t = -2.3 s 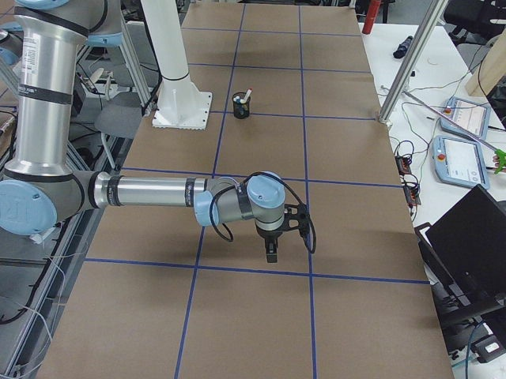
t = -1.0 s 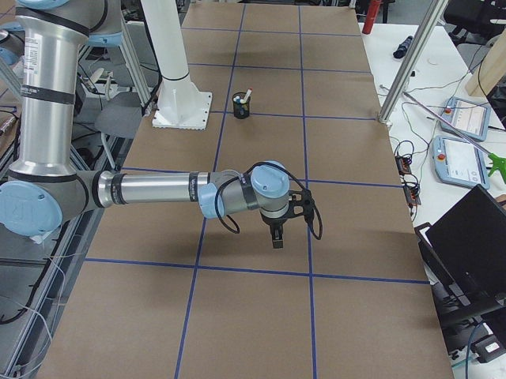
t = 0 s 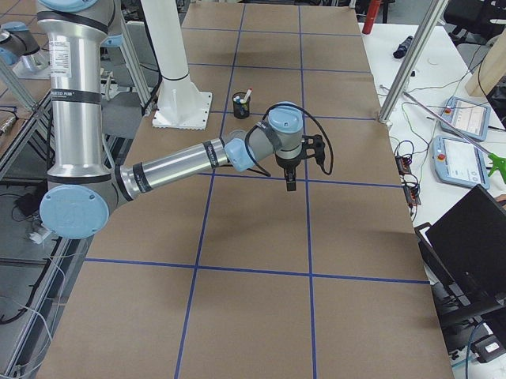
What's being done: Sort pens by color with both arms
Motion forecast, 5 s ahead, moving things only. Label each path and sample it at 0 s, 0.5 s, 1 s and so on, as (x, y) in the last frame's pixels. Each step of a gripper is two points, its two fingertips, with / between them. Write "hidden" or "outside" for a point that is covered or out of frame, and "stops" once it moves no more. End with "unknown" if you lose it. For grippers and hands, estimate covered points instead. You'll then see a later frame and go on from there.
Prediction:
robot's right gripper: (289, 166)/(291, 190) (285, 123)/(282, 142) (265, 94)/(258, 109) (245, 89)/(237, 102) (241, 90)/(236, 101) (240, 91)/(236, 100) (238, 96)/(236, 101) (238, 96)/(236, 100) (239, 95)/(237, 100) (240, 96)/(238, 101) (242, 98)/(240, 102)

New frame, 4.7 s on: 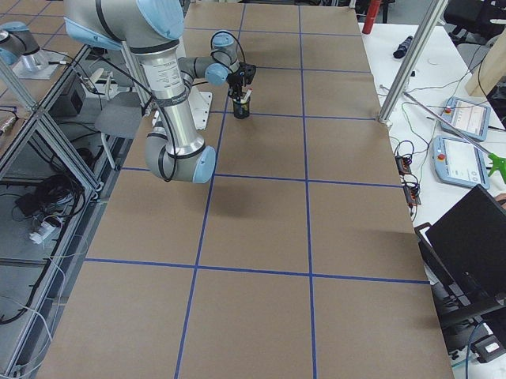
blue marker: hidden hidden hidden hidden hidden (240, 102) (250, 97) (260, 91) (275, 91) (300, 99) (325, 108)
robot's right gripper: (241, 96)/(239, 101) (242, 98)/(240, 102) (242, 97)/(240, 102) (242, 97)/(240, 102) (241, 97)/(240, 100) (242, 93)/(241, 96) (244, 84)/(243, 87) (252, 76)/(251, 79) (277, 82)/(276, 85) (302, 93)/(301, 96) (325, 99)/(325, 102)

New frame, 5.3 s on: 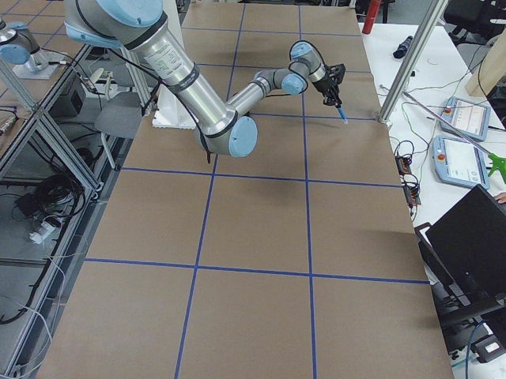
blue marker: (342, 114) (337, 120) (332, 125) (332, 123) (332, 121) (332, 121) hidden hidden hidden hidden hidden
robot's left gripper: outside/(284, 1) outside/(284, 1) outside/(284, 1) outside/(284, 1) outside outside (314, 3)/(313, 7) (315, 16)/(315, 21) (304, 37)/(306, 44) (288, 61)/(293, 68) (270, 72)/(276, 80)
robot's right gripper: (340, 105)/(339, 108) (341, 112)/(340, 115) (332, 113)/(330, 120) (328, 101)/(326, 116) (331, 104)/(330, 120) (338, 115)/(339, 131) (340, 142)/(346, 160) (332, 180)/(341, 200) (323, 174)/(329, 195) (318, 167)/(323, 187) (317, 167)/(322, 186)

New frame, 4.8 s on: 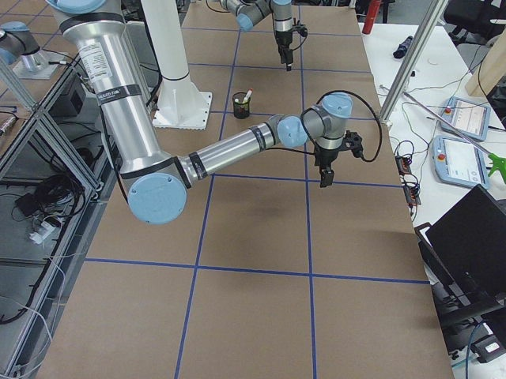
white marker with red cap: (244, 101) (244, 101) (244, 101) (244, 101) (244, 101) (244, 101) (245, 98) (245, 93) (246, 89) (266, 80) (285, 72)
robot's left gripper: (277, 69)/(283, 77) (261, 77)/(267, 86) (257, 83)/(262, 92) (255, 87)/(258, 92) (253, 89)/(255, 93) (250, 91)/(252, 94) (250, 91)/(250, 93) (249, 89)/(250, 91) (251, 78)/(251, 80) (269, 66)/(269, 68) (285, 59)/(286, 61)

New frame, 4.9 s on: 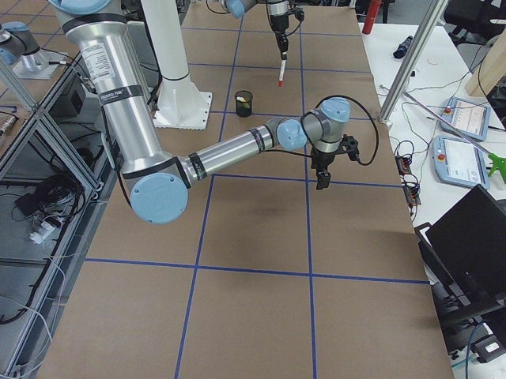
white marker with red cap: (282, 72) (300, 75) (318, 78) (333, 82) (340, 89) (347, 96) (349, 104) (340, 113) stops
robot's left gripper: (284, 60)/(285, 61) (296, 58)/(297, 60) (317, 66)/(318, 67) (333, 73)/(334, 74) (345, 82)/(346, 84) (350, 90)/(351, 91) (345, 96)/(346, 97) (340, 98)/(341, 100) (338, 93)/(340, 99) (335, 75)/(336, 81) (314, 55)/(314, 63)
robot's right gripper: (314, 169)/(319, 189) (314, 169)/(319, 188) (314, 169)/(319, 188) (314, 169)/(319, 188) (314, 169)/(319, 188) (314, 170)/(319, 189) (314, 170)/(319, 189) (314, 169)/(319, 189) (315, 169)/(320, 188) (315, 162)/(320, 181) (311, 141)/(313, 160)

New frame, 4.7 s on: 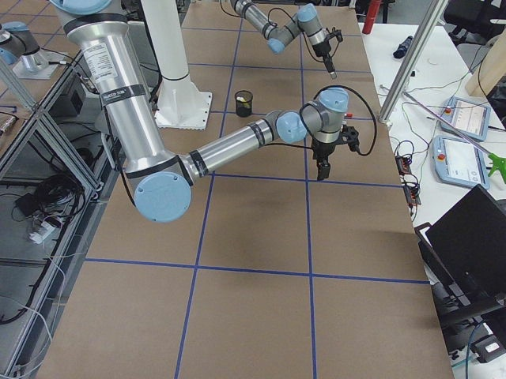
robot's left gripper: (330, 68)/(331, 75) (308, 48)/(307, 58) (293, 31)/(289, 42) (287, 11)/(282, 19) (276, 6)/(271, 13) (267, 6)/(264, 13) stops
robot's right gripper: (315, 156)/(319, 175) (310, 134)/(312, 153) (302, 109)/(301, 128) (285, 91)/(279, 108) (267, 84)/(257, 99) (251, 81)/(241, 95) (243, 78)/(235, 92) (242, 84)/(236, 95) (241, 89)/(236, 98) (241, 92)/(237, 99) (241, 94)/(237, 102)

